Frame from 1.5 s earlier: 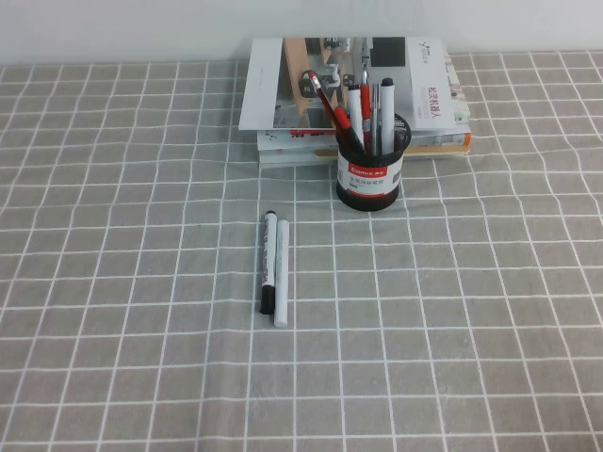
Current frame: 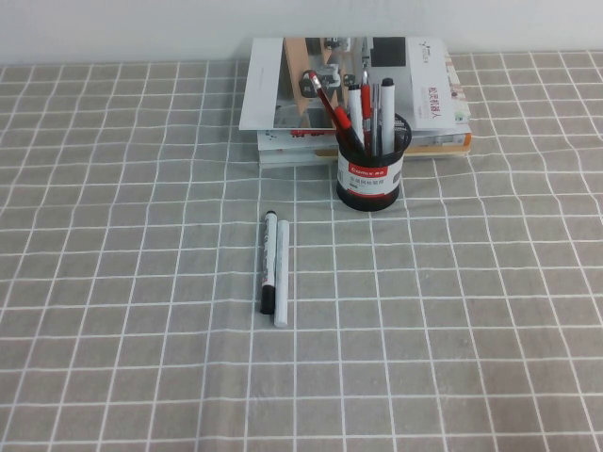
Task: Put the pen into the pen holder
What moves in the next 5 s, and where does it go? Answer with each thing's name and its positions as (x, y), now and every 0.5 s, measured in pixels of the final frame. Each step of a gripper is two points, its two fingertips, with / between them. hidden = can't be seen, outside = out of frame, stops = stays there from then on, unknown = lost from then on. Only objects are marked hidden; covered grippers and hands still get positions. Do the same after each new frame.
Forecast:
white pen: (282, 273) (282, 273) (282, 273) (282, 273) (282, 273) (293, 269) (307, 263) (321, 258) (372, 58) (374, 55) (354, 137)
white marker with black cap: (269, 263) (269, 263) (269, 263) (269, 263) (269, 263) (256, 265) (239, 268) (223, 271) stops
robot's right gripper: outside outside (561, 323)/(561, 323) (373, 252)/(373, 252) (286, 249)/(314, 240) (278, 262)/(303, 254) (277, 273)/(286, 270) (310, 247)/(320, 245) (363, 78)/(373, 76) (365, 64)/(375, 62) (369, 102)/(383, 100)

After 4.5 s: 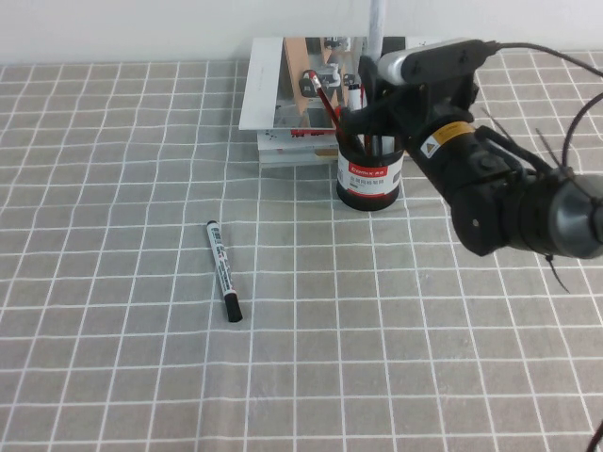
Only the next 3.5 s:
white pen: (374, 55) (354, 137) stops
robot's right gripper: (365, 64)/(375, 62) (369, 102)/(383, 100) (494, 123)/(494, 123) (599, 199)/(599, 199) outside outside outside outside

